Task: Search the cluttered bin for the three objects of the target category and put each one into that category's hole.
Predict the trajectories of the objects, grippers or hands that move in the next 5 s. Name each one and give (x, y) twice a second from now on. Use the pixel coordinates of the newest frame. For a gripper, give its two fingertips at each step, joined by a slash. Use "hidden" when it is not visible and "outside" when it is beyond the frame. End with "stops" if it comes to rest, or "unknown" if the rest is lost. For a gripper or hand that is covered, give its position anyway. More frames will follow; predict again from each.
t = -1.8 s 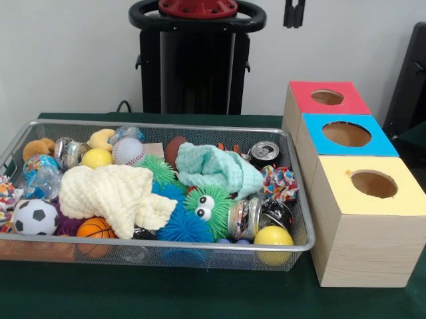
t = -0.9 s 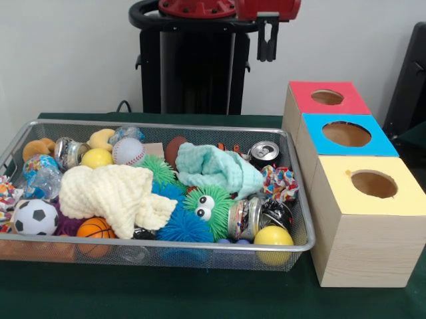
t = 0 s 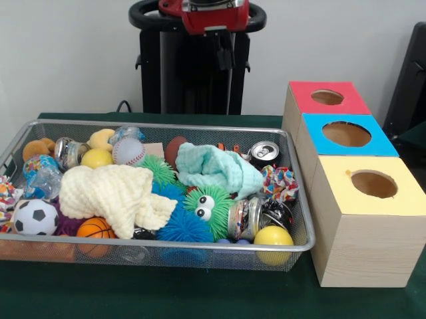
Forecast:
gripper: (226, 67)/(226, 67) (225, 58)/(225, 58) (243, 51)/(243, 51) (259, 24)/(259, 24) (249, 41)/(249, 41) (228, 87)/(228, 87) (196, 82)/(196, 82) (151, 85)/(151, 85) (153, 95)/(153, 95) (163, 98)/(163, 98) (162, 101)/(162, 101)

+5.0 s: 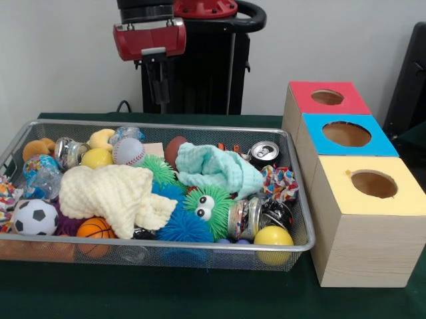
gripper: (162, 101)/(162, 101) (162, 101)/(162, 101) (174, 98)/(148, 102) (176, 99)/(150, 103) (179, 114)/(155, 120) (182, 124)/(159, 132) (181, 123)/(158, 131) (161, 114)/(137, 120) (135, 74)/(107, 77) (153, 52)/(122, 52) (240, 66)/(215, 67)

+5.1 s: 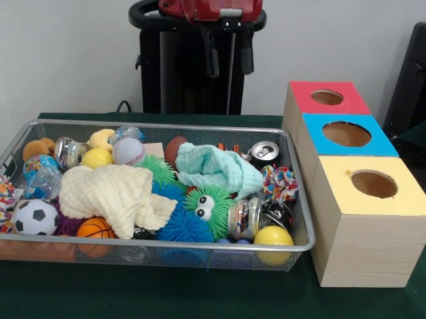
gripper: (243, 70)/(218, 71) (202, 93)/(175, 96) (166, 102)/(139, 106) (169, 105)/(143, 109) (186, 117)/(162, 123) (183, 124)/(160, 131) (175, 121)/(153, 128) (160, 110)/(137, 117) (142, 100)/(115, 105) (123, 106)/(93, 107) (117, 130)/(89, 131)

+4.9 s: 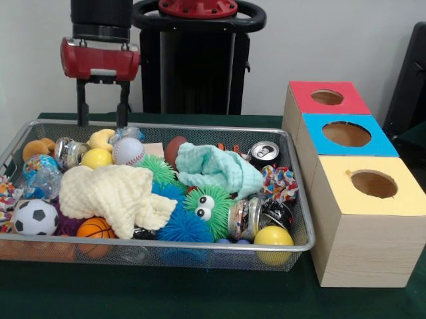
gripper: (115, 128)/(87, 128) (127, 134)/(101, 134) (126, 128)/(100, 128) (128, 128)/(103, 129) (137, 128)/(113, 128) (144, 129)/(120, 128) (155, 141)/(133, 142) (160, 147)/(138, 149) (137, 147)/(115, 147) (117, 137)/(94, 138) (127, 132)/(105, 132)

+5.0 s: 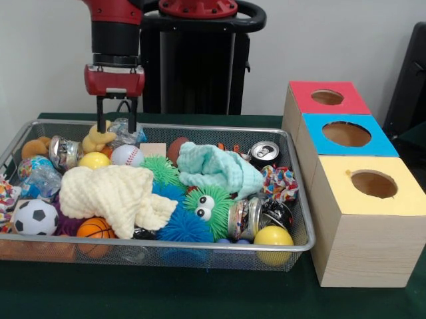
crushed clear plastic bottle: (126, 133) (126, 133) (127, 133) (128, 133) (128, 132) (128, 132) (128, 133) (128, 134) (128, 134) (122, 137) (120, 138)
gripper: (127, 132)/(105, 132) (133, 130)/(111, 131) (139, 131)/(117, 132) (150, 124)/(129, 125) (153, 124)/(133, 125) (152, 124)/(132, 125) (151, 125)/(131, 127) (151, 126)/(130, 128) (147, 147)/(126, 150) (139, 157)/(137, 157) (139, 158)/(139, 158)

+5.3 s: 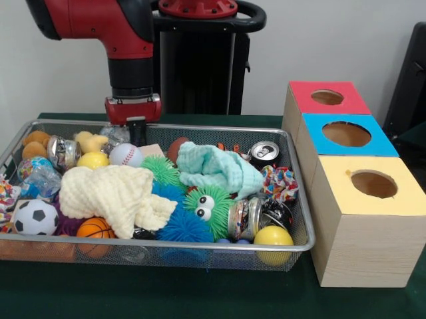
gripper: (139, 158)/(139, 158) (131, 126)/(131, 126) (117, 100)/(117, 100) (124, 99)/(124, 99) (143, 102)/(119, 104) (166, 123)/(145, 126) (174, 128)/(154, 133) (148, 126)/(126, 129) (128, 116)/(105, 119) (151, 120)/(128, 123) (162, 125)/(141, 130)

